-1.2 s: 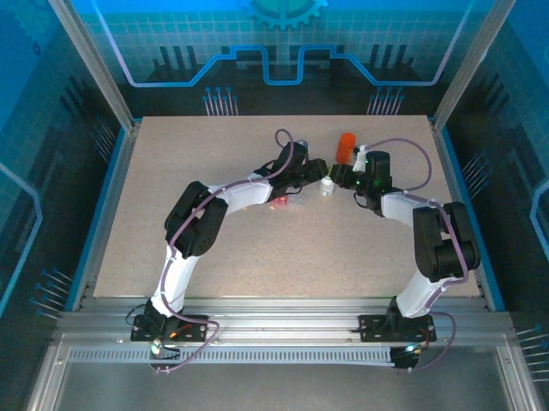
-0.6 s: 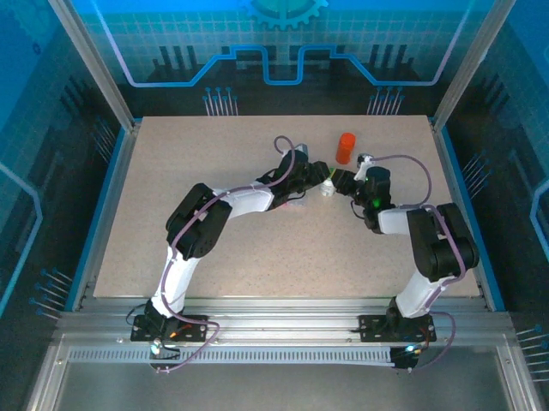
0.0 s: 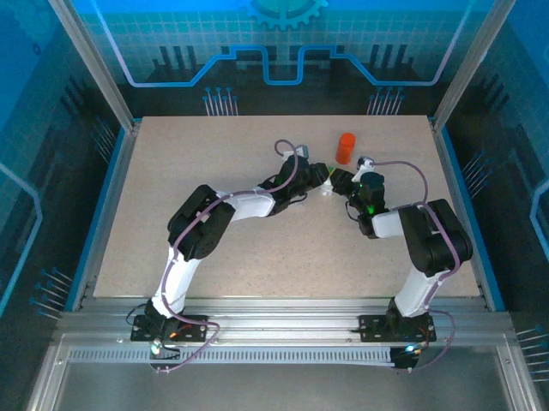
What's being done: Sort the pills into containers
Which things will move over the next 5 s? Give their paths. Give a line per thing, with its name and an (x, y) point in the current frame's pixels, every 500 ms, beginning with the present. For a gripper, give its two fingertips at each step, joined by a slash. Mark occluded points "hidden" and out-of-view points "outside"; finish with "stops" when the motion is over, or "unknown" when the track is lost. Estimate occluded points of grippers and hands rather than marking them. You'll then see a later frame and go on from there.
robot's left gripper: (319, 174)/(324, 172) (320, 173)/(324, 172) (317, 172)/(324, 170) (307, 163)/(315, 160) (260, 175)/(267, 172) (252, 193)/(258, 190) (253, 198)/(260, 195) stops
robot's right gripper: (333, 172)/(336, 173) (333, 172)/(337, 173) (332, 170)/(337, 173) (329, 166)/(337, 169) (312, 149)/(322, 148) (284, 167)/(293, 165) (279, 173)/(289, 171) (274, 176)/(283, 174) (274, 179)/(283, 177) (274, 186)/(283, 184) (274, 191)/(283, 188)

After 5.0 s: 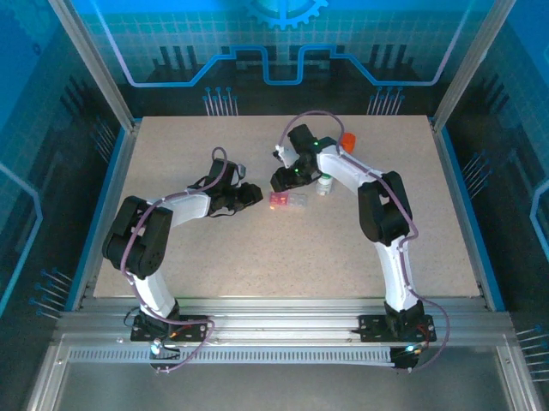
robot's left gripper: (255, 201)/(261, 198) (255, 201)/(261, 199) (255, 204)/(261, 201) (254, 204)/(261, 201) (255, 205)/(261, 202) (255, 206)/(261, 203) (233, 193)/(246, 189) (173, 214)/(202, 209) (161, 215)/(191, 206) (158, 213)/(189, 205) (164, 207)/(195, 203)
robot's right gripper: (274, 190)/(283, 187) (274, 199)/(283, 196) (278, 199)/(284, 196) (282, 200)/(286, 198) (284, 200)/(285, 200) (282, 199)/(283, 198) (304, 195)/(315, 191) (362, 213)/(395, 210) (363, 196)/(393, 194) (349, 212)/(378, 206) (353, 191)/(383, 186)

